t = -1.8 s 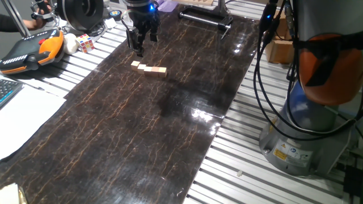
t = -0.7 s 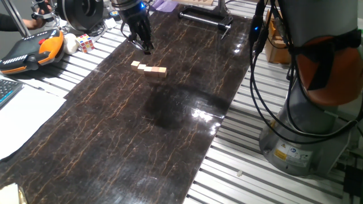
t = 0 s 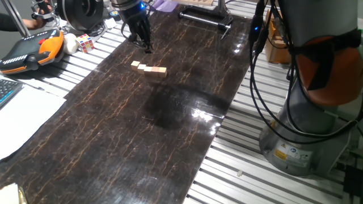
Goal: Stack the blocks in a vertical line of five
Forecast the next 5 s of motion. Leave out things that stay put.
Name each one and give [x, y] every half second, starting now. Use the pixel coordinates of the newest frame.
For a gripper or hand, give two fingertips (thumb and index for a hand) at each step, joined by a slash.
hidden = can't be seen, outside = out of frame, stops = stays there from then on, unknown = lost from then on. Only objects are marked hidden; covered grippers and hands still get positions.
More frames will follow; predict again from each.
operator's hand: [43, 12]/[50, 7] [43, 12]/[50, 7] [43, 12]/[49, 7] [43, 12]/[49, 7] [41, 11]/[46, 7] [29, 7]/[32, 6] [21, 5]/[25, 4] [21, 4]/[26, 3] [23, 4]/[28, 3] [27, 6]/[32, 4] [30, 8]/[34, 6]
gripper: [150, 50]/[150, 50] [150, 50]/[150, 50] [150, 50]/[150, 50] [150, 51]/[150, 51] [150, 51]/[150, 51] [150, 51]/[150, 51] [150, 50]/[150, 50] [147, 53]/[147, 52] [146, 61]/[148, 53] [147, 67]/[150, 58] [150, 69]/[153, 61]

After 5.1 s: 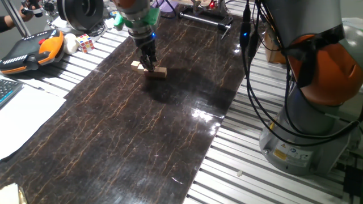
operator's hand: [30, 9]/[35, 7] [31, 10]/[36, 8] [32, 11]/[37, 8] [32, 10]/[37, 8] [32, 10]/[37, 7] [22, 5]/[27, 3] [23, 7]/[28, 5] [24, 7]/[28, 5] [23, 6]/[27, 4] stops
gripper: [151, 70]/[154, 61] [153, 71]/[155, 62] [154, 72]/[156, 63] [154, 72]/[156, 63] [152, 71]/[155, 62] [153, 71]/[155, 63] [153, 74]/[155, 66] [154, 73]/[156, 67] [154, 71]/[155, 66] [154, 66]/[156, 61] [157, 66]/[159, 61]

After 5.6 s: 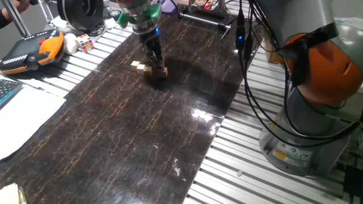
gripper: [159, 66]/[160, 61] [162, 68]/[163, 63] [162, 68]/[163, 63] [162, 68]/[163, 63] [161, 68]/[163, 62] [161, 68]/[163, 62] [156, 66]/[158, 58] [148, 68]/[150, 59] [146, 70]/[149, 62] [146, 73]/[148, 65] [146, 73]/[148, 66]

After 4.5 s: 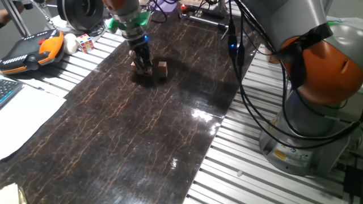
pinkish wooden cube: [148, 71] [148, 71] [148, 70] [148, 67] [150, 61] [157, 57] [160, 59] [161, 60] stops
gripper: [146, 73]/[148, 65] [146, 73]/[148, 66] [147, 72]/[148, 68] [147, 67]/[148, 63] [151, 58]/[152, 53] [156, 56]/[158, 51] [160, 60]/[161, 55] stops

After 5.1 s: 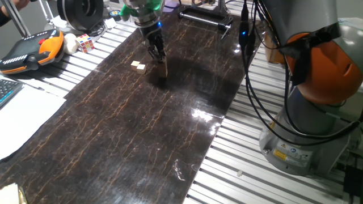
pale wooden cube: [141, 69] [141, 69] [141, 69] [141, 69] [141, 69] [141, 69] [142, 69] [142, 69] [144, 66] [147, 60] [152, 54]
operator's hand: [23, 2]/[27, 1] outside outside [16, 3]/[21, 2] [16, 5]/[21, 3] [17, 6]/[21, 5] [17, 6]/[22, 5] [17, 6]/[21, 5] [15, 3]/[19, 2] outside outside
gripper: [161, 62]/[162, 56] [158, 60]/[160, 53] [148, 61]/[151, 53] [142, 67]/[146, 59] [141, 70]/[145, 61] [141, 72]/[145, 64] [142, 71]/[144, 65] [142, 71]/[144, 66] [144, 66]/[146, 61] [149, 58]/[151, 53] [151, 54]/[153, 49]

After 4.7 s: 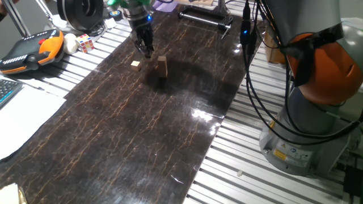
pale wooden cube: [149, 57] [154, 52] [157, 53] [161, 54] stops
gripper: [149, 56]/[151, 51] [154, 52]/[156, 47] [158, 52]/[159, 47] [161, 54]/[162, 49] [163, 55]/[164, 50] [163, 56]/[164, 51] [163, 56]/[165, 51] [163, 56]/[165, 51] [162, 57]/[165, 50] [159, 54]/[162, 47] [149, 56]/[153, 47]

